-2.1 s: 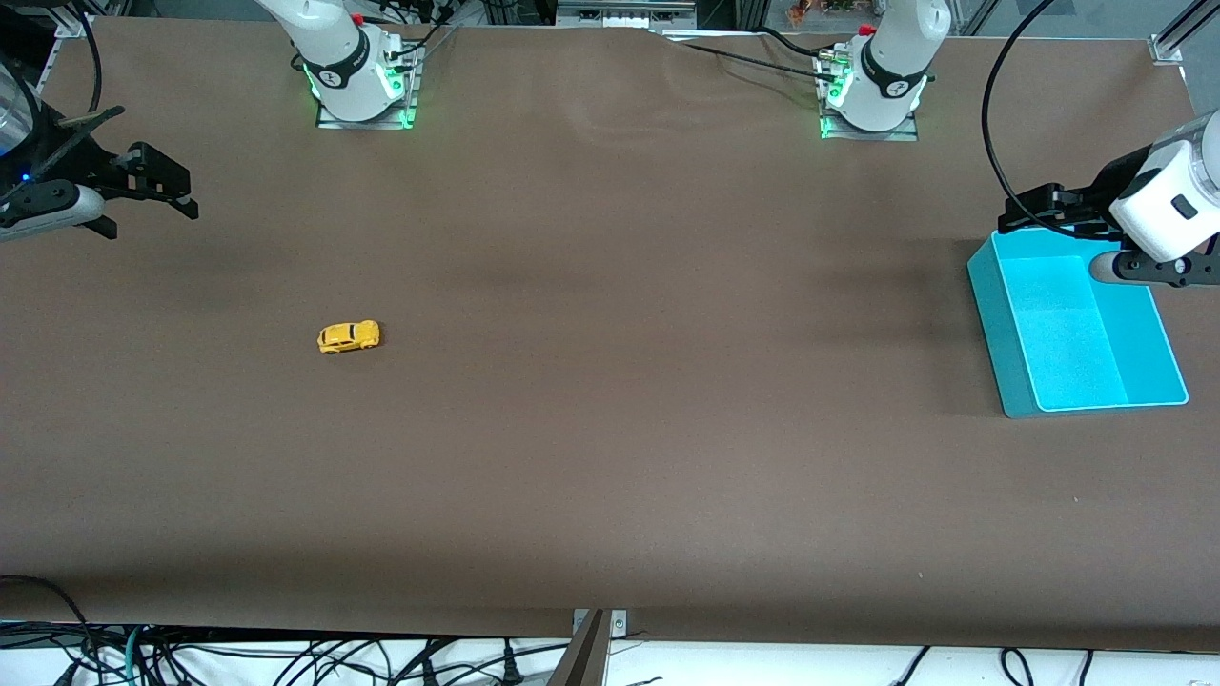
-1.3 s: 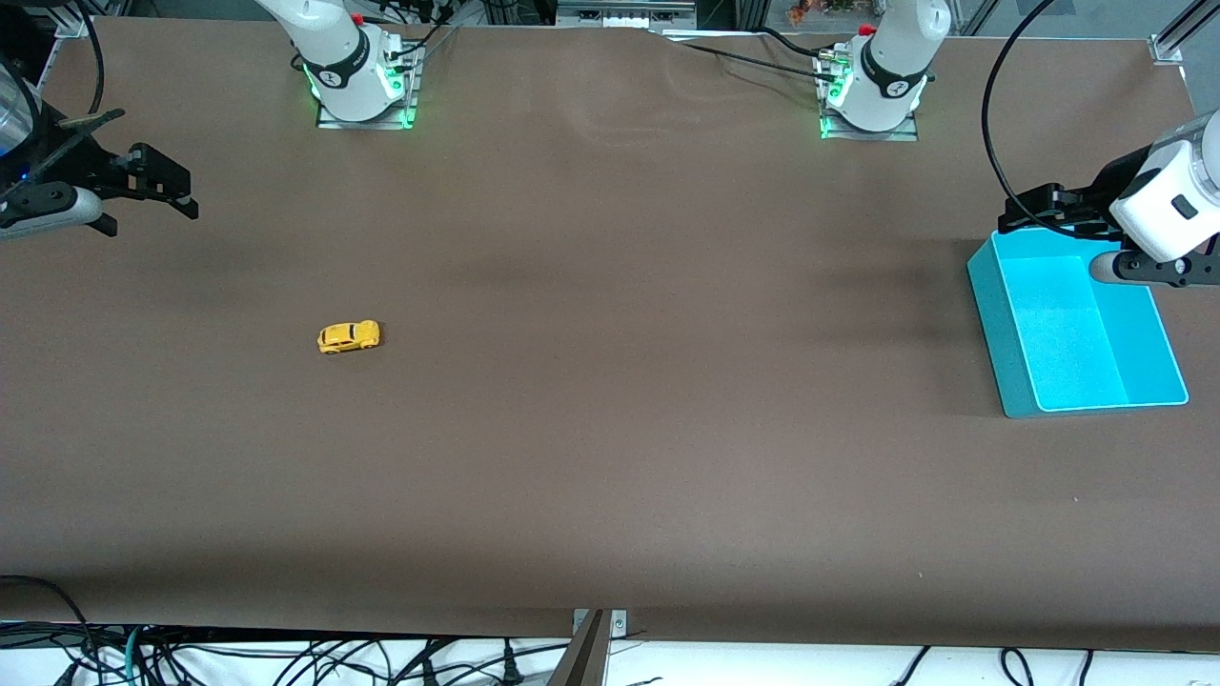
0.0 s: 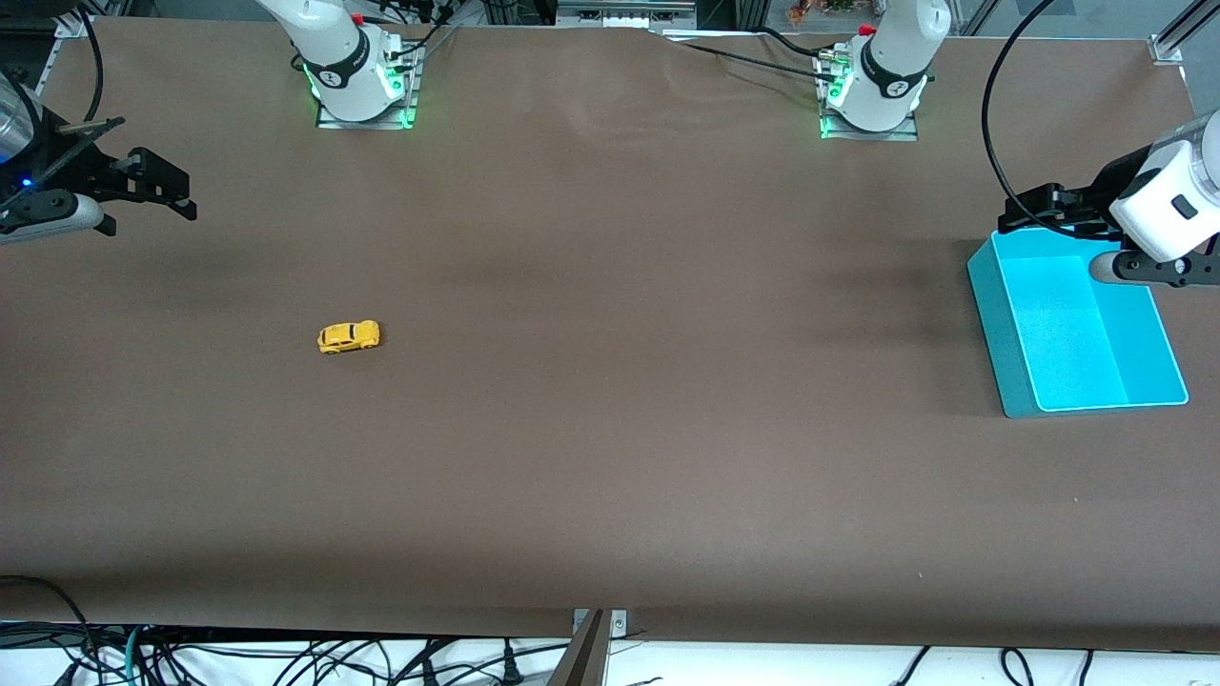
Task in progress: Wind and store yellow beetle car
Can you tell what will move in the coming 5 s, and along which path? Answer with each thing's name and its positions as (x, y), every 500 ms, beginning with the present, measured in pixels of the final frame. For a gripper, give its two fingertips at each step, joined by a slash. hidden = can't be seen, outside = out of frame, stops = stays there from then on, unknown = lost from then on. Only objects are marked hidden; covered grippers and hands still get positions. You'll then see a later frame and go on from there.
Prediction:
yellow beetle toy car: (349, 337) (349, 337) (349, 337) (349, 337) (349, 337) (349, 337) (349, 337) (349, 337) (347, 337) (344, 337) (317, 337)
robot's left gripper: (1004, 224)/(1073, 230) (1004, 224)/(1073, 230) (1004, 224)/(1072, 230) (1003, 224)/(1071, 230) (1001, 224)/(1069, 230) (1001, 224)/(1070, 230) (1001, 224)/(1070, 231) (999, 226)/(1067, 239) (1024, 239)/(1097, 248) stops
robot's right gripper: (117, 228)/(190, 213) (117, 228)/(190, 213) (130, 234)/(201, 221) (182, 283)/(246, 272) (248, 297)/(302, 284) (290, 317)/(328, 276) (325, 353)/(337, 306) (337, 357)/(344, 312) (342, 346)/(345, 327) (339, 346)/(343, 327) (322, 346)/(325, 327)

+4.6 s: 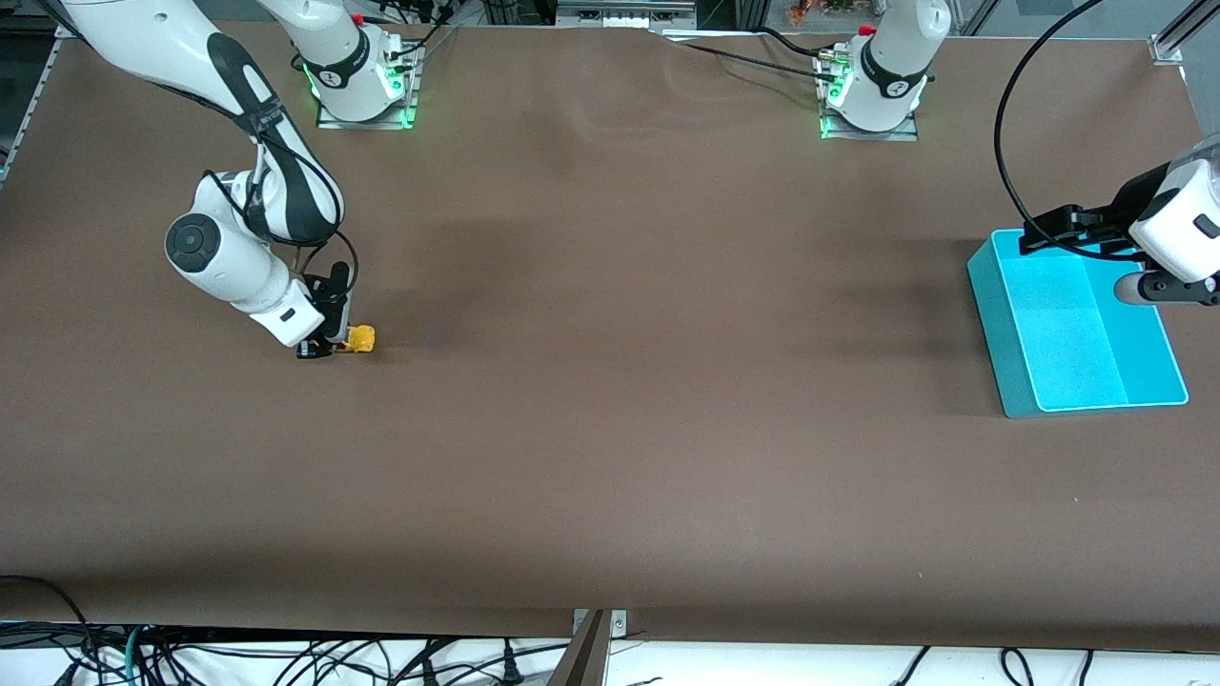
yellow beetle toy car: (343, 337) (308, 336) (278, 335) (267, 332) (275, 330) (375, 333) (587, 340) (786, 346) (904, 348) (953, 349) (959, 349)
robot's left gripper: (1025, 245)/(1098, 246) (1025, 246)/(1098, 245) (1025, 246)/(1097, 245) (1024, 246)/(1097, 245) (1024, 246)/(1096, 245) (1024, 246)/(1096, 245) (1023, 246)/(1096, 245) (1018, 242)/(1090, 241) (982, 232)/(1050, 253) (987, 250)/(1034, 295) (977, 298)/(1007, 353)
robot's right gripper: (338, 346)/(341, 327) (309, 345)/(313, 327) (262, 342)/(265, 323) (248, 340)/(252, 322) (251, 344)/(256, 308) (242, 372)/(247, 322) (204, 382)/(214, 326) (142, 336)/(183, 278) (119, 287)/(187, 248) (124, 242)/(196, 226) (125, 239)/(197, 225)

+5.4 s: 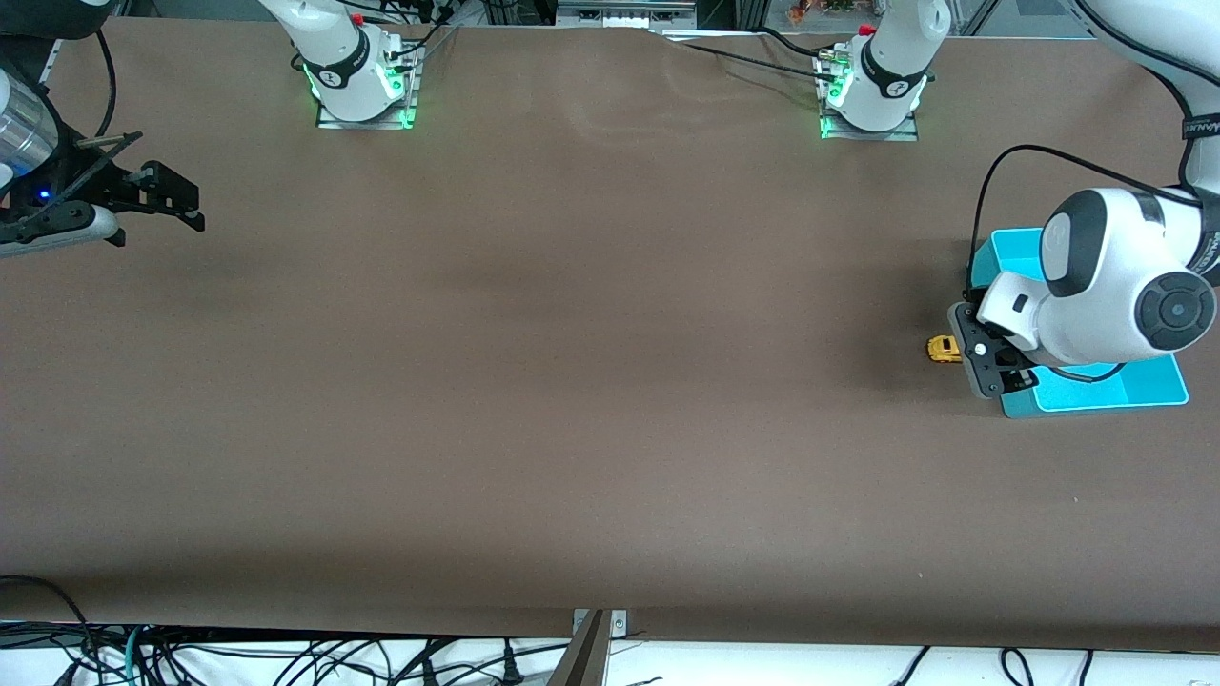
yellow beetle toy car: (959, 349) (959, 349) (959, 349) (959, 349) (959, 349) (959, 351) (959, 356) (954, 352) (994, 342) (1061, 326) (1079, 327)
robot's left gripper: (961, 315)/(979, 369) (963, 325)/(976, 377) (954, 325)/(967, 374) (958, 331)/(969, 379) (951, 330)/(962, 376) (953, 332)/(963, 375) (953, 345)/(958, 367) (939, 342)/(942, 365) (985, 330)/(989, 356) (1056, 315)/(1059, 341) (1079, 319)/(1081, 343)

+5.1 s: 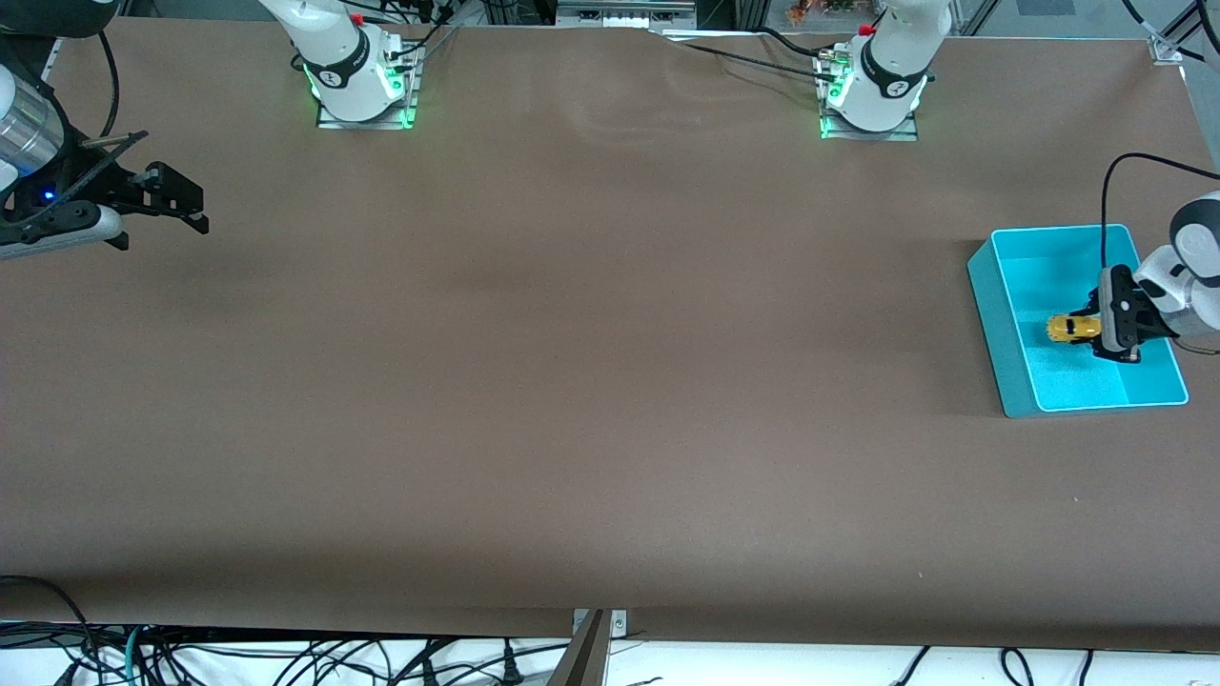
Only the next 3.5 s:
robot's left gripper: (1073, 319)/(1075, 343) (1052, 319)/(1054, 342) (1056, 310)/(1061, 353) (1073, 302)/(1083, 355) (1050, 307)/(1076, 366) (1013, 309)/(1059, 367) (982, 301)/(1043, 340) (972, 268)/(1037, 282)

